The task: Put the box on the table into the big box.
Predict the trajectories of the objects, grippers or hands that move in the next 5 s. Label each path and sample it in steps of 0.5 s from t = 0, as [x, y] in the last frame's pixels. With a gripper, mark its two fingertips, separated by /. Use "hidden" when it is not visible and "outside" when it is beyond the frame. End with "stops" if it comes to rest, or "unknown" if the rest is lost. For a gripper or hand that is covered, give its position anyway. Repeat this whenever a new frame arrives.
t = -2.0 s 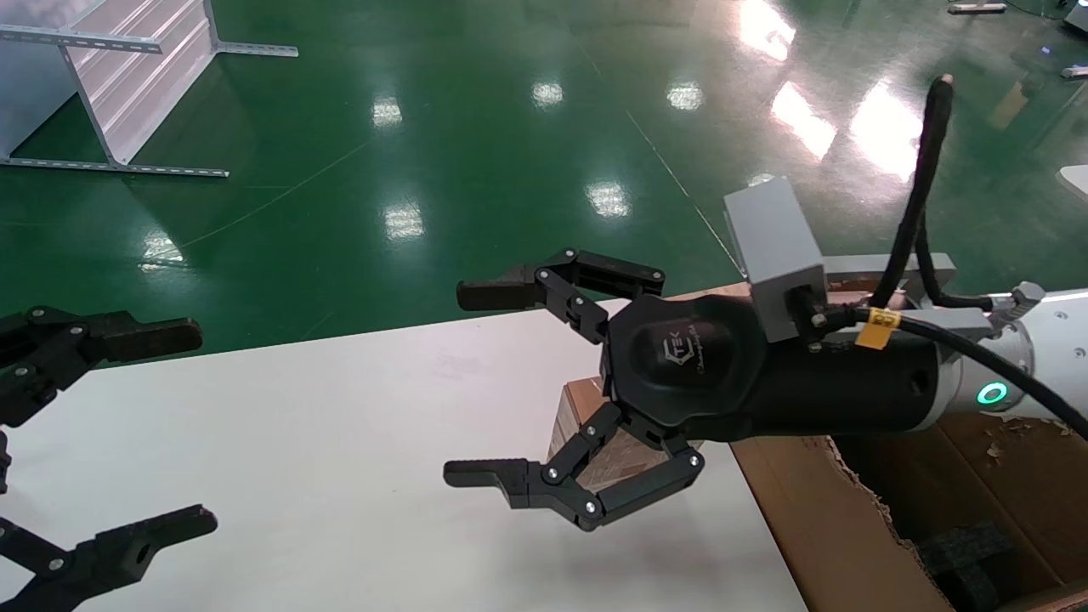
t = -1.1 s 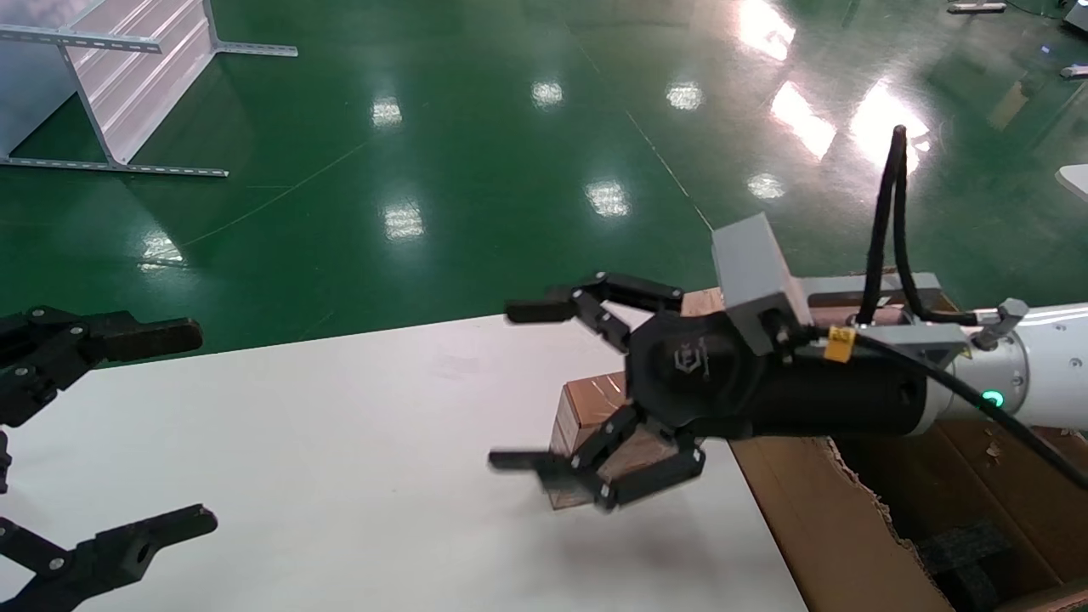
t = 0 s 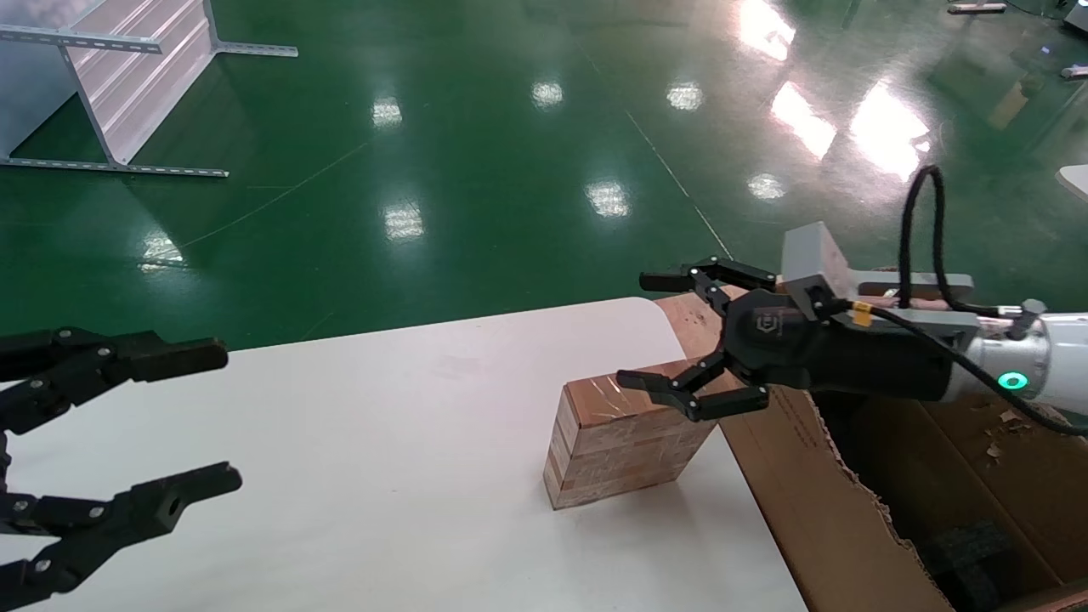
small brown cardboard box: [629, 435] [629, 435] [629, 435] [629, 435] [629, 435] [629, 436] [630, 438] [630, 437] [630, 436] [638, 418] [675, 321]
robot's left gripper: [115, 482]/[110, 364] [132, 443]/[129, 391] [135, 421]/[134, 410] stops
robot's right gripper: [610, 371]/[627, 294] [600, 384]/[616, 314] [616, 416]/[630, 348] [613, 429]/[624, 360] [620, 436]/[631, 367] [627, 440]/[637, 370] [631, 447]/[639, 376] [630, 440]/[639, 370] [630, 441]/[639, 371] [628, 438]/[636, 376] [623, 428]/[628, 387]

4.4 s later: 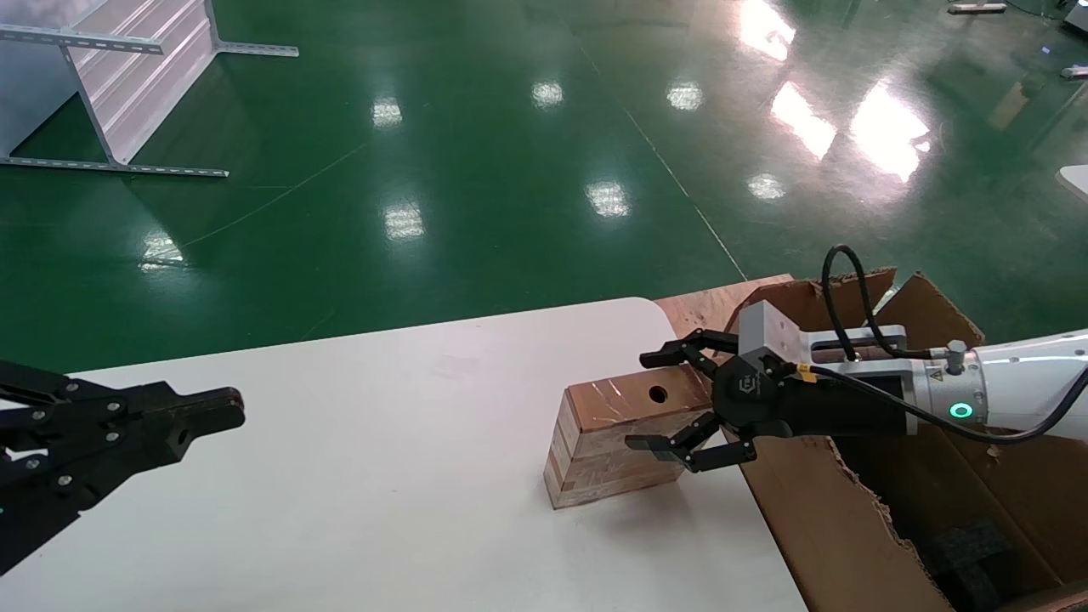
small brown cardboard box: [631, 437] [668, 340] [704, 243] [741, 146] [933, 163] [983, 292] [988, 369] [986, 413] [988, 432] [979, 439] [974, 440]
white metal shelf rack: [116, 76] [114, 74] [113, 71] [112, 68] [107, 68] [88, 73] stops
robot's right gripper: [629, 439]/[637, 374] [624, 430]/[630, 385] [625, 391]/[630, 359] [741, 149]/[756, 114] [920, 125]/[944, 99] [980, 232]/[1004, 217] [994, 307]/[1019, 301] [1006, 355]/[1033, 351] [1006, 378]/[1032, 375] [999, 398]/[1025, 395] [988, 397]/[1013, 394]

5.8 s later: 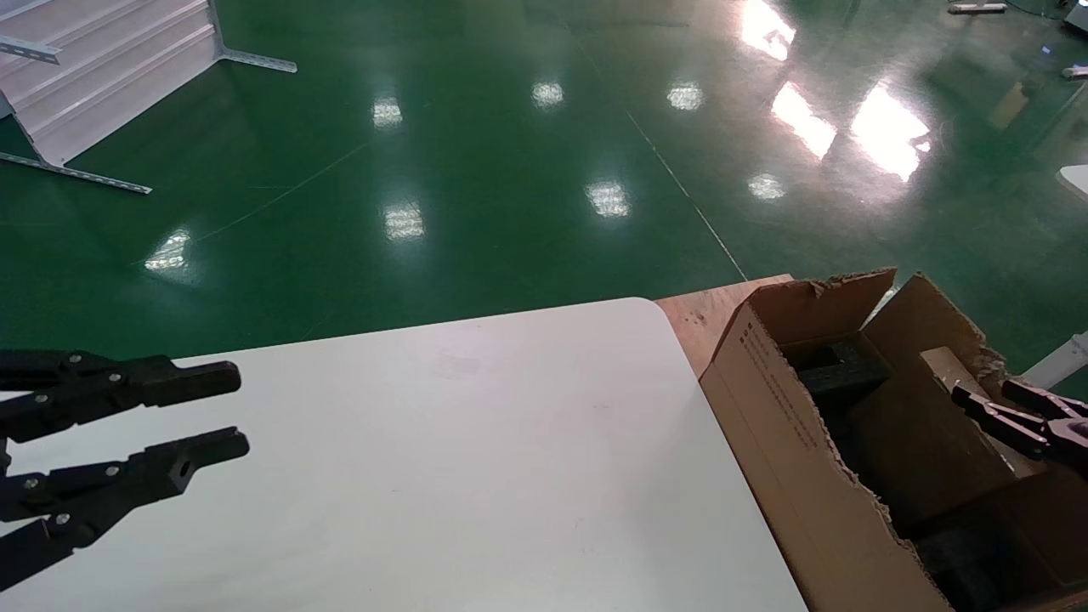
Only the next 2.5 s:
small brown cardboard box: [944, 440] [887, 471] stops
robot's left gripper: [133, 432]/[131, 399] [122, 468]/[117, 372] [101, 502]/[96, 352] [93, 512]/[88, 347] stops
robot's right gripper: [961, 391]/[992, 386] [942, 374]/[989, 366] [884, 273]/[936, 254] [870, 229]/[924, 204] [809, 218]/[856, 187] [705, 215]/[743, 169]

